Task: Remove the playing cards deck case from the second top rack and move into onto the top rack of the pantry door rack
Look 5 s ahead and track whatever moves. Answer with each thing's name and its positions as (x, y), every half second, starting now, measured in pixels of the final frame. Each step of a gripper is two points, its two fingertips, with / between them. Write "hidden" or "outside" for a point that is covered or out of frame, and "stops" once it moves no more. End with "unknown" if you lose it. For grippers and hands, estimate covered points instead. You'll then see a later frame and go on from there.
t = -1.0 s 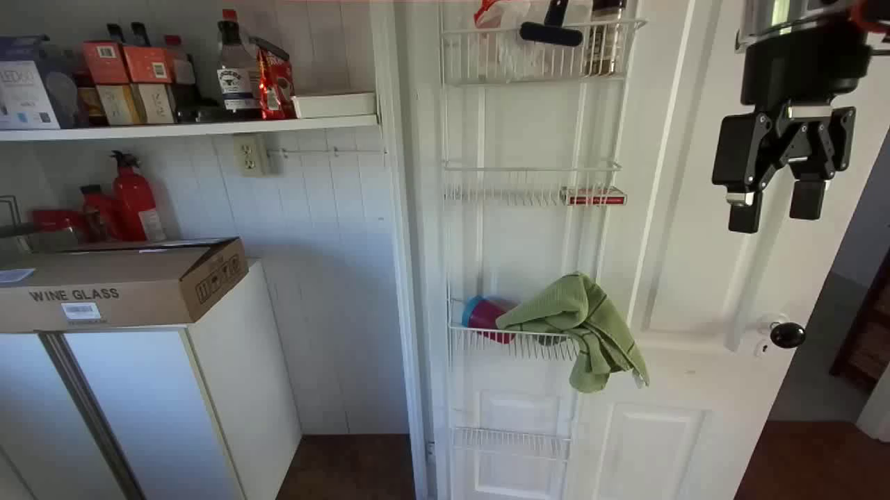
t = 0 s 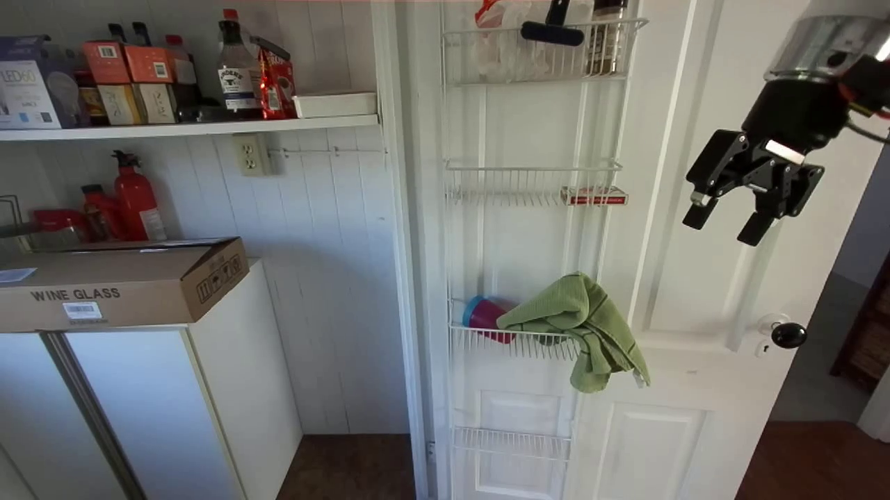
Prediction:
red playing cards case: (599, 196) (599, 196) (599, 196) (599, 196) (599, 196) (599, 196) (599, 196) (599, 196) (600, 194) (625, 192) (667, 179)
gripper: (746, 242)/(693, 227) (715, 245)/(676, 206) (690, 253)/(663, 206) (689, 244)/(665, 194) (673, 230)/(659, 178) (645, 229)/(639, 182) (626, 216)/(625, 185) (617, 210)/(616, 189) (616, 199)/(616, 187) (630, 198)/(630, 187) (684, 186)/(684, 174)

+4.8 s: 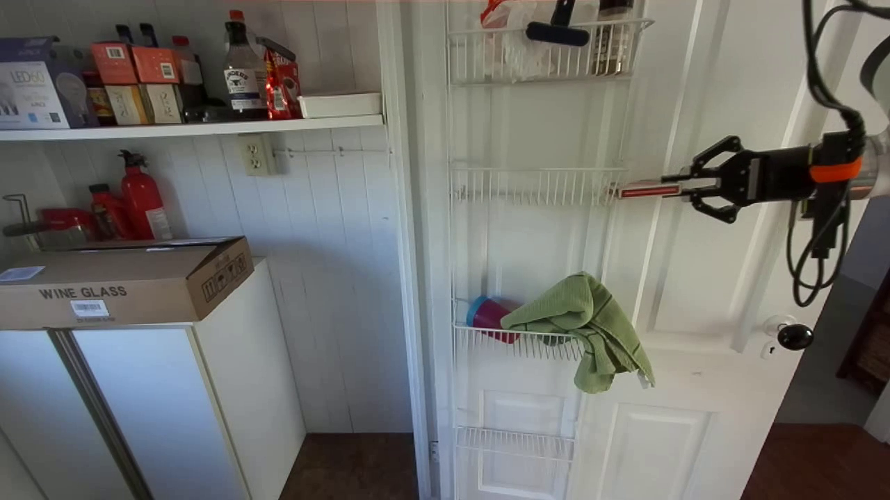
red playing cards case: (645, 190) (699, 162) (700, 123) (697, 83) (694, 43) (667, 63) (651, 67) (636, 67) (622, 67) stops
dark spice jar: (609, 33) (609, 33) (609, 33) (609, 33) (609, 33) (609, 33) (598, 34) (584, 34) (571, 35) stops
gripper: (661, 194)/(661, 182) (717, 167)/(718, 154) (744, 115)/(747, 100) (729, 79)/(733, 62) (713, 54)/(718, 37) (681, 73)/(683, 59) (658, 74)/(660, 59) (640, 74)/(642, 59) (634, 74)/(637, 53) (638, 79)/(643, 46) (647, 80)/(652, 44)

